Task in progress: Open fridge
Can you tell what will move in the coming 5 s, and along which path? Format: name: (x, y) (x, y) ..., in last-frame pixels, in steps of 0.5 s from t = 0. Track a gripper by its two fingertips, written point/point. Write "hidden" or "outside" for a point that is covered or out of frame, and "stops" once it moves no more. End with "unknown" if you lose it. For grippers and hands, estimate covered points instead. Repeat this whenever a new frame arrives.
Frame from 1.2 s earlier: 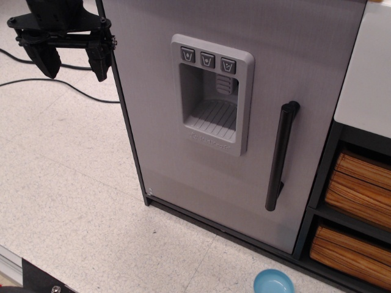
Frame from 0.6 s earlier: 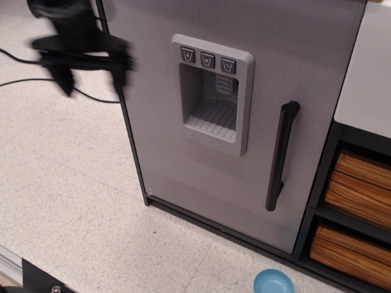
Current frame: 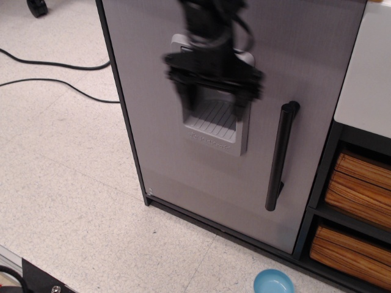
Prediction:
gray fridge door with black handle: (224, 107) (224, 107) (224, 107) (219, 112) (212, 120) (205, 127) (206, 127) (209, 125) (211, 123) (213, 122) (210, 124)
black robot gripper: (190, 110)/(238, 120) (241, 120)/(289, 134) (265, 121)/(309, 133) (260, 124)/(295, 134) (241, 131)/(267, 140) (221, 138)/(240, 146) (172, 141)/(210, 154) (214, 177)/(264, 201) (299, 214)/(346, 248) (337, 193)/(383, 223) (316, 172)/(351, 196)

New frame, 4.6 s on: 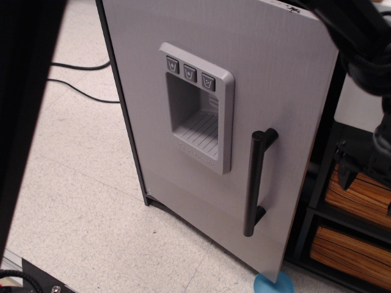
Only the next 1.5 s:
gray fridge door with black handle: (213, 121) (210, 125) (185, 138) (142, 149)
black robot gripper: (344, 189)/(390, 219) (309, 167)/(341, 191) (249, 158)/(287, 178) (181, 147)/(236, 160)

